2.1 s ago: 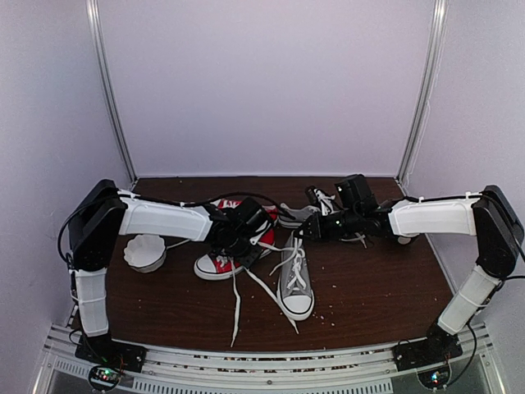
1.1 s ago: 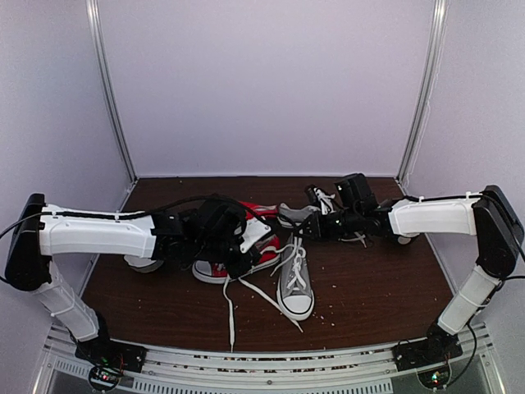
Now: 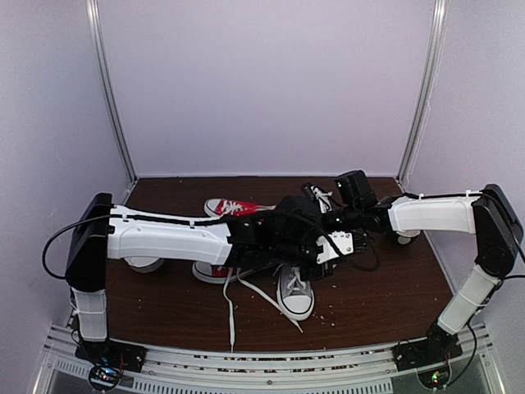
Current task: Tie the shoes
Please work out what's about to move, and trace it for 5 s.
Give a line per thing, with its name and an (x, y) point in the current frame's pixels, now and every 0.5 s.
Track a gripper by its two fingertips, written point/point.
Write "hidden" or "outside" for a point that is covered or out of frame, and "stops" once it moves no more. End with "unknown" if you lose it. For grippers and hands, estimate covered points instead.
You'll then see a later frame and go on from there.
robot's left gripper: (342, 261)/(342, 261) (343, 265)/(343, 283) (282, 235)/(286, 250) (285, 246)/(292, 259) (288, 239)/(296, 252) (279, 242)/(288, 256) (280, 244)/(288, 259) (281, 247)/(289, 262) (287, 245)/(294, 260) (290, 250)/(295, 265) (292, 251)/(296, 262)
robot's right gripper: (293, 232)/(293, 232) (293, 235)/(293, 235) (290, 235)/(290, 235) (288, 232)/(288, 232) (286, 226)/(292, 226) (298, 238)/(307, 238) (298, 252)/(301, 252) (298, 248)/(298, 248) stops

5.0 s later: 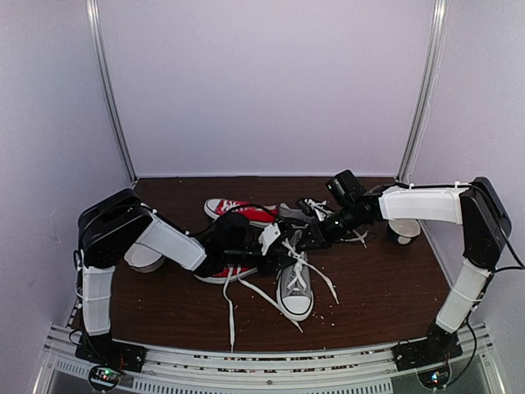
robot's left gripper: (292, 251)/(296, 262) (295, 245)/(299, 254) (296, 248)/(296, 248) (294, 247)/(294, 248) (294, 249)/(294, 249) (293, 250)/(293, 250) (293, 251)/(293, 251) (294, 247)/(294, 247) stops
robot's right gripper: (297, 249)/(297, 249) (297, 249)/(297, 249) (295, 249)/(298, 248) (306, 237)/(308, 237) (296, 247)/(298, 248) (293, 249)/(296, 250) (296, 251)/(296, 251) (297, 251)/(297, 251) (295, 250)/(297, 250) (296, 250)/(296, 250) (300, 245)/(300, 245)

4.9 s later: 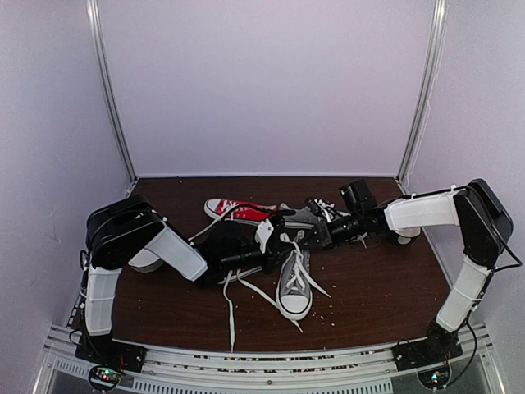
robot's left gripper: (295, 245)/(295, 246) (288, 244)/(294, 254) (283, 239)/(292, 253) (283, 233)/(291, 242) (284, 233)/(286, 236) (282, 235)/(282, 235) (278, 239)/(278, 239) (273, 247)/(273, 247) (270, 242)/(270, 242) (266, 243)/(266, 243) (265, 244)/(265, 244)
robot's right gripper: (300, 245)/(300, 245) (301, 246)/(301, 246) (301, 247)/(301, 247) (301, 248)/(301, 248) (302, 248)/(302, 248) (311, 250)/(311, 250) (319, 258)/(319, 258) (324, 266)/(324, 266) (323, 272)/(323, 272) (322, 276)/(322, 276) (324, 281)/(324, 281)

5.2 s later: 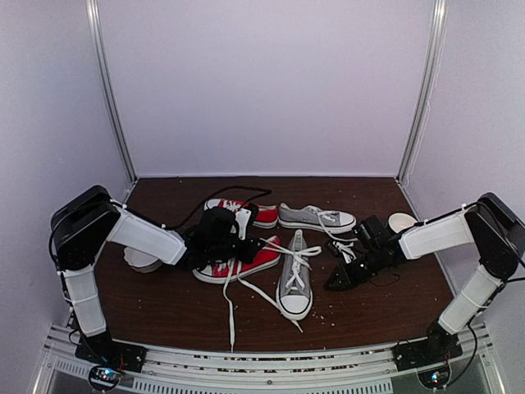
robot's left gripper: (262, 243)/(262, 243) (264, 245)/(265, 245) (261, 233)/(272, 239) (271, 235)/(278, 243) (280, 242)/(285, 251) (279, 242)/(285, 251) (279, 242)/(285, 250) (279, 241)/(284, 250) (278, 241)/(283, 250) (277, 243)/(282, 252) (277, 242)/(285, 256)
robot's right gripper: (326, 287)/(326, 287) (324, 280)/(324, 280) (307, 265)/(312, 262) (303, 256)/(307, 252) (307, 252)/(313, 248) (303, 262)/(309, 260) (299, 268)/(304, 266) (302, 269)/(302, 269) (310, 278)/(310, 278) (320, 298)/(320, 298) (323, 301)/(323, 301)

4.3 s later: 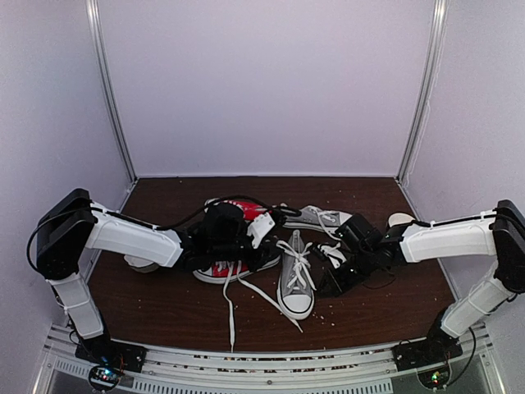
robot's left gripper: (277, 242)/(283, 251) (274, 242)/(281, 253) (282, 246)/(290, 264) (287, 244)/(295, 260) (283, 242)/(291, 253) (287, 248)/(287, 248) (275, 247)/(275, 247) (275, 248)/(275, 248) (275, 250)/(275, 250) (271, 236)/(281, 249) (237, 213)/(254, 230)
robot's right gripper: (318, 294)/(318, 294) (322, 299)/(322, 299) (323, 298)/(331, 294) (306, 246)/(319, 250) (300, 241)/(313, 246) (305, 246)/(305, 246) (312, 252)/(312, 252) (316, 260)/(316, 260) (317, 262)/(317, 262) (319, 243)/(329, 245) (291, 229)/(308, 225)

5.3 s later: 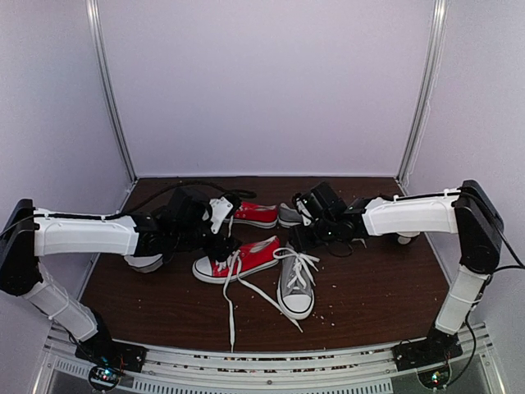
grey sneaker with white laces: (295, 277) (297, 276) (298, 276) (298, 276) (298, 276) (299, 275) (299, 270) (299, 259) (292, 240) stops
grey sneaker with white laces: (317, 218) (317, 218) (317, 218) (317, 218) (317, 218) (327, 221) (347, 228) (356, 239) (363, 254) (362, 266) (362, 268)
robot's left gripper: (221, 227)/(240, 243) (219, 226)/(238, 242) (219, 228)/(238, 243) (230, 235)/(244, 252) (275, 270)/(276, 294) (293, 279)/(290, 304) (304, 286)/(295, 316) (301, 282)/(297, 299) (289, 259)/(287, 275) (289, 253)/(287, 277) (279, 246)/(280, 277)
robot's right gripper: (291, 241)/(308, 236) (293, 241)/(296, 241) (290, 240)/(290, 240) (292, 194)/(306, 189) (295, 220)/(309, 206) (310, 218)/(311, 217) (335, 213)/(336, 213) (343, 225)/(344, 225) (351, 241)/(351, 241) (346, 250)/(360, 246) (343, 251)/(359, 242)

